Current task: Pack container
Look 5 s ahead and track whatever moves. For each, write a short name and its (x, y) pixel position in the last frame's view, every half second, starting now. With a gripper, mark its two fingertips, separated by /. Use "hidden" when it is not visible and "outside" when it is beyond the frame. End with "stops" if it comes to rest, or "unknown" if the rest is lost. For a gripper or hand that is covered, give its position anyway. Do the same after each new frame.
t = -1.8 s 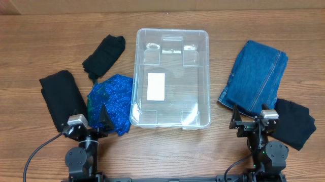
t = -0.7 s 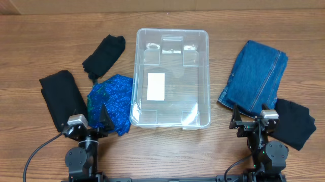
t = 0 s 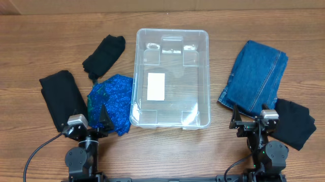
folded blue jeans: (254, 80) (254, 80) (254, 80) (254, 80) (254, 80) (254, 80) (254, 80) (247, 80) (239, 79) (239, 80) (250, 63)
robot's left gripper: (77, 111)/(103, 105) (80, 112)/(104, 106) (67, 102)/(96, 94) (64, 94)/(94, 85) (61, 88)/(91, 78) stops
robot's right gripper: (235, 105)/(262, 105) (237, 104)/(264, 106) (247, 75)/(274, 81) (271, 51)/(297, 62) (277, 69)/(297, 77) (266, 76)/(283, 84) (264, 73)/(280, 82) (250, 70)/(264, 79) (246, 73)/(251, 77) (247, 75)/(249, 77) (253, 62)/(255, 65)

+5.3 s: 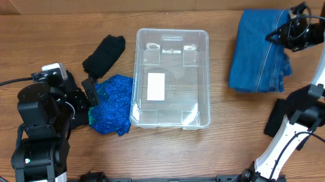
folded blue jeans: (259, 51) (242, 43) (212, 51) (182, 59) (160, 68) (165, 78) (166, 83) (169, 84) stops
robot's right gripper: (268, 38)/(271, 40) (247, 29)/(251, 29) (175, 68)/(179, 67) (166, 53)/(171, 53) (164, 56)/(168, 57) (165, 64)/(168, 65) (171, 65)/(181, 68) (187, 67)/(203, 65) (267, 43)/(296, 60) (297, 87)/(317, 114) (285, 118)/(289, 144)

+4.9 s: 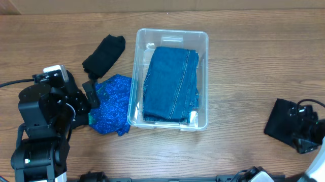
small square black garment: (290, 123) (290, 123) (290, 123) (290, 122) (289, 121) (286, 118) (273, 108) (257, 68) (189, 81) (168, 97) (174, 102)
robot's right gripper: (286, 114)/(292, 141) (286, 135)/(284, 160) (290, 131)/(288, 155) (297, 121)/(292, 143) (293, 129)/(290, 139) (287, 130)/(285, 134) (280, 113)/(280, 115) (260, 66)/(262, 68) (187, 83)/(188, 83) (166, 95)/(168, 95) (185, 104)/(191, 104)

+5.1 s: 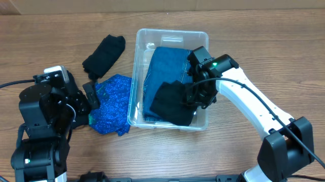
long folded black garment: (64, 101) (64, 101) (64, 101) (64, 101) (64, 101) (64, 101) (64, 101) (64, 101) (64, 101) (66, 100) (70, 98)
robot's left gripper: (62, 92)/(93, 84) (62, 92)/(93, 84) (62, 92)/(93, 84) (62, 92)/(93, 84) (62, 93)/(93, 84) (63, 95)/(94, 88) (33, 115)/(53, 93) (31, 122)/(45, 100) (47, 121)/(59, 103) (55, 112)/(64, 98) (69, 103)/(70, 100)
robot's right gripper: (186, 104)/(195, 104) (190, 96)/(202, 95) (183, 81)/(193, 79) (163, 115)/(169, 113) (167, 114)/(174, 111) (188, 53)/(217, 53) (234, 59)/(266, 66) stops

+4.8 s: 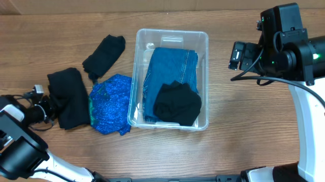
long folded black garment: (70, 98) (72, 99) (47, 58) (92, 63) (137, 68) (165, 82) (166, 91) (166, 99) (167, 100) (169, 95) (169, 93)
robot's left gripper: (65, 105)/(70, 97) (69, 103)/(71, 100) (43, 61)/(46, 60) (105, 47)/(109, 47) (141, 53)/(145, 54) (159, 78)/(162, 80) (160, 88)/(161, 92) (163, 97)/(163, 101) (165, 96)/(166, 105) (171, 65)/(178, 90) (174, 76)/(174, 76)
robot's right gripper: (234, 60)/(266, 66) (234, 60)/(266, 66) (234, 60)/(266, 66) (239, 63)/(270, 69) (267, 60)/(296, 74) stops

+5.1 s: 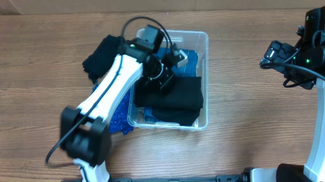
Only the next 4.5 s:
sparkly blue sequin garment: (113, 105) (113, 105) (113, 105) (113, 105) (113, 105) (113, 105) (114, 105) (115, 105) (122, 87) (132, 55)
robot's left gripper: (174, 84)/(174, 84) (176, 95)/(176, 95) (137, 55)/(159, 72) (68, 69)/(92, 73) (79, 98)/(95, 94) (80, 109)/(96, 101) (95, 110)/(109, 102) (112, 106)/(116, 104) (113, 104)/(114, 104) (111, 54)/(113, 55)

